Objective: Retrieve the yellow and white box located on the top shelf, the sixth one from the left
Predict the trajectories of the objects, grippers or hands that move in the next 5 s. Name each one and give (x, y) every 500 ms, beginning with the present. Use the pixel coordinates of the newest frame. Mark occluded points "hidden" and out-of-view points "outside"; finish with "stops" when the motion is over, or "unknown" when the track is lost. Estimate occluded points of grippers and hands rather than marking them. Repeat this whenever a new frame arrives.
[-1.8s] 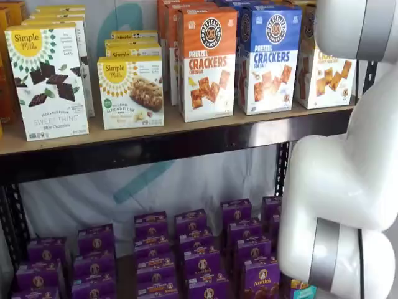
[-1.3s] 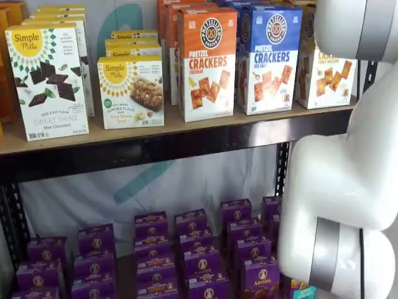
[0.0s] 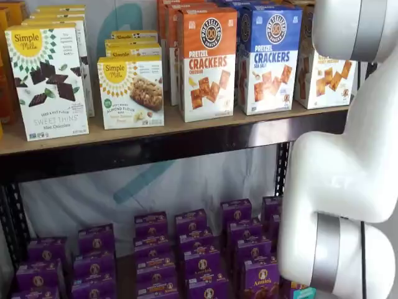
yellow and white pretzel cracker box: (328, 57) (328, 57) (328, 57) (328, 57) (328, 57) (329, 57) (329, 57) (330, 56) (334, 57) (340, 66) (346, 77)

